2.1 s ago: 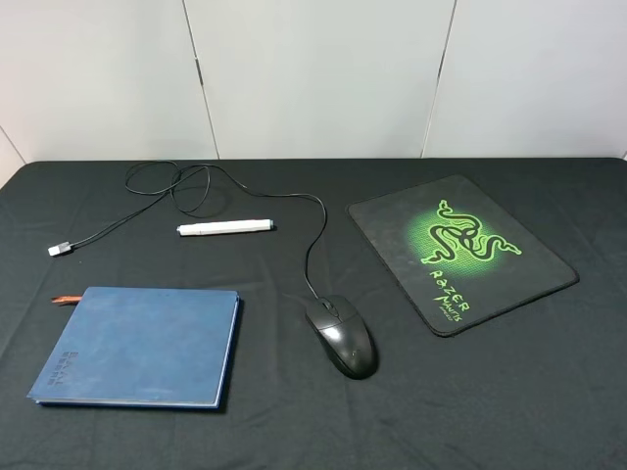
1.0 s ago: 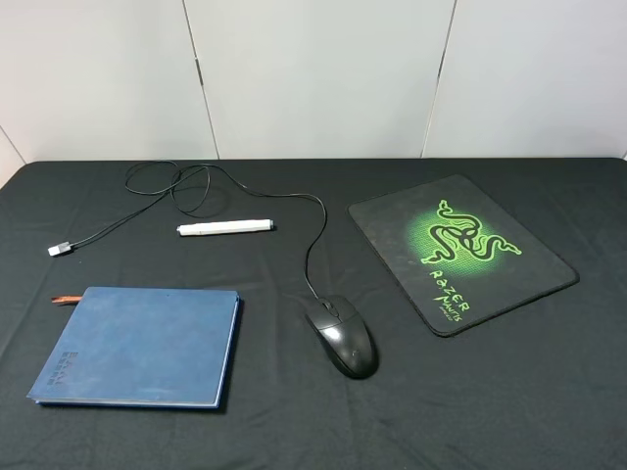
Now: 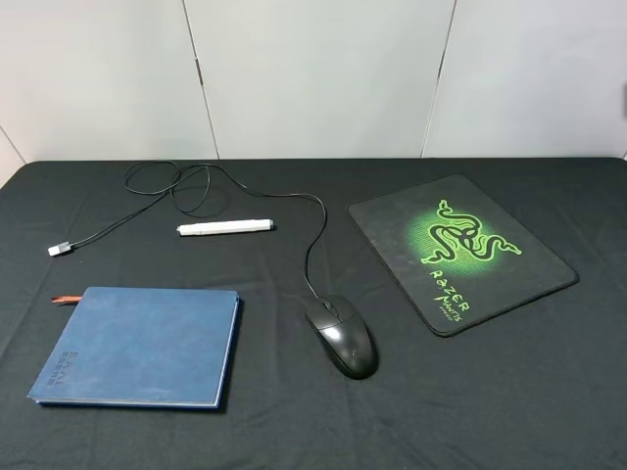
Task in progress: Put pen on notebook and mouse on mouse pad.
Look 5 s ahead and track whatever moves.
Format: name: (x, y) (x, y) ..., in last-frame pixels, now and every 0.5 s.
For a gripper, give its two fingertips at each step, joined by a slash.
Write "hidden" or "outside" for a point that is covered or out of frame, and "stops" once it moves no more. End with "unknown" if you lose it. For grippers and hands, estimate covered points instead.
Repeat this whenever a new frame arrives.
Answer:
black wired mouse: (342, 336) (342, 336) (342, 336) (342, 336) (342, 336) (342, 336) (340, 334) (345, 332) (350, 326) (359, 293) (370, 217)
right gripper: outside (453, 211)/(540, 214) (347, 321)/(405, 319) (309, 370)/(360, 359) (312, 363)/(380, 336) (318, 340)/(387, 315) (313, 353)/(375, 325) (326, 350)/(371, 327) (329, 344)/(375, 321) (334, 308)/(382, 288) (345, 228)/(394, 209)

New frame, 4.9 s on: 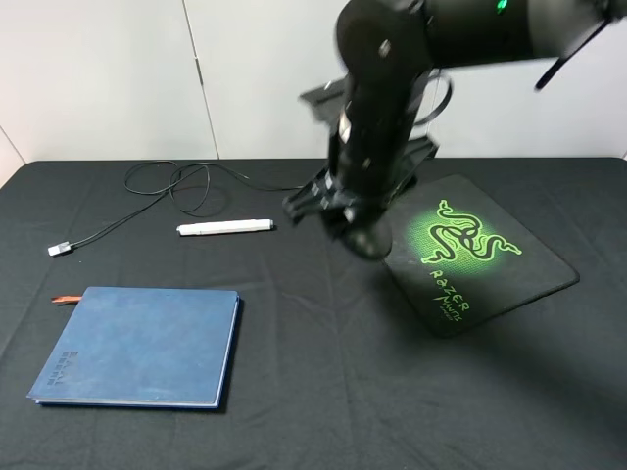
black wired mouse: (359, 223) (431, 182) (483, 188) (478, 227) (472, 241) stops
right gripper: (333, 235)/(382, 216) (409, 189)/(454, 172) (463, 193)/(504, 178) (459, 232)/(499, 217) (452, 246)/(498, 229) (450, 249)/(509, 227) (459, 221)/(529, 205) (496, 201)/(569, 188) (557, 165)/(619, 155) outside outside

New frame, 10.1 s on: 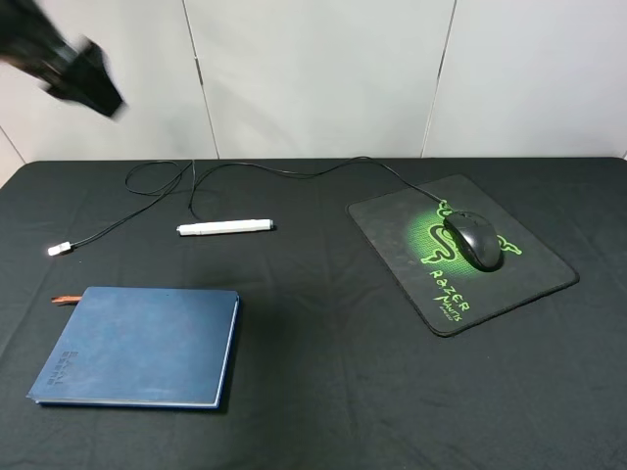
white marker pen: (225, 227) (225, 227) (225, 227) (225, 227) (225, 227) (228, 234) (233, 229) (206, 195) (152, 211) (123, 287) (126, 328)
left gripper: (116, 112)/(117, 105) (204, 212)/(204, 184) (234, 246)/(237, 217) (248, 250)/(251, 222) (241, 260)/(245, 228) (236, 244)/(235, 231) (240, 236)/(237, 225) (215, 201)/(213, 190) (165, 219)/(164, 206) (137, 295)/(134, 281) (135, 341)/(132, 323)

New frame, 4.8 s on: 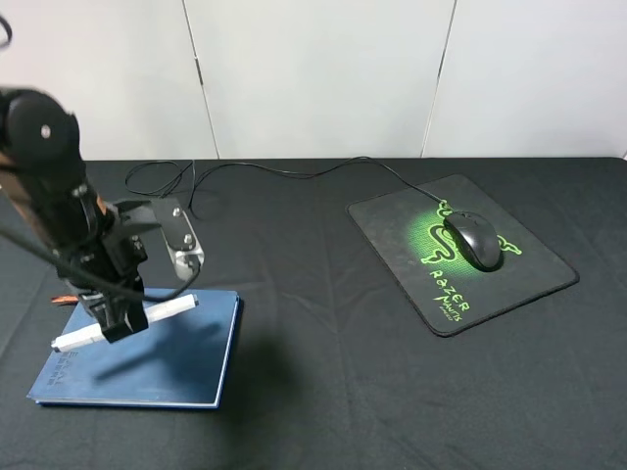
white marker pen: (124, 322) (128, 336) (134, 346) stops
left gripper: (138, 329)/(134, 315) (129, 358)/(128, 334) (145, 366)/(128, 333) (151, 366)/(129, 329) (151, 349)/(136, 317) (116, 291)/(71, 226) (53, 260)/(12, 182) outside outside outside outside

